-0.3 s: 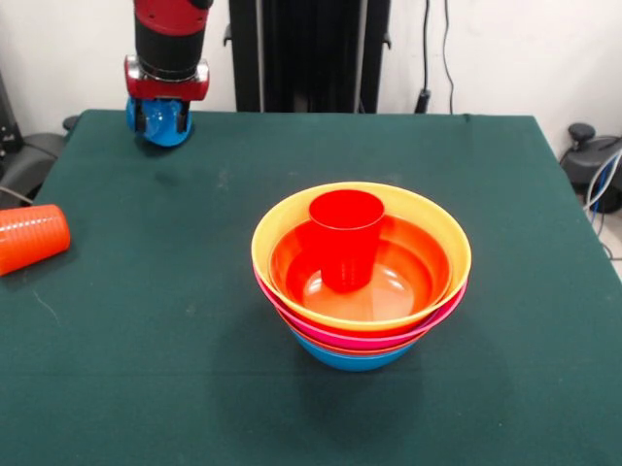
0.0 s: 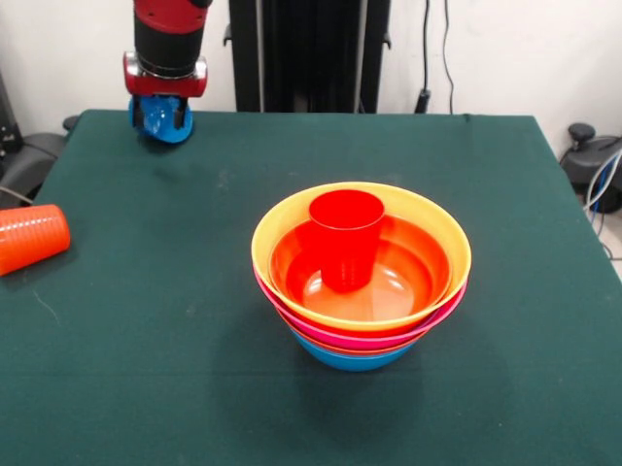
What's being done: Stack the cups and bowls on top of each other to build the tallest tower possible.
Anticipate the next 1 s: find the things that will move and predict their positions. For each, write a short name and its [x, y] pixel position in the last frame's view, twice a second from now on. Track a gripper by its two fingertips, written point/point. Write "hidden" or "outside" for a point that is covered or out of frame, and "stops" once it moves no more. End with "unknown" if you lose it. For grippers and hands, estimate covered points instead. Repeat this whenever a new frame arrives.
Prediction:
small blue bowl: [161, 116] [164, 105] [163, 101]
robot gripper: [138, 127]/[179, 128] [132, 112]/[173, 114] [118, 93]/[159, 97]

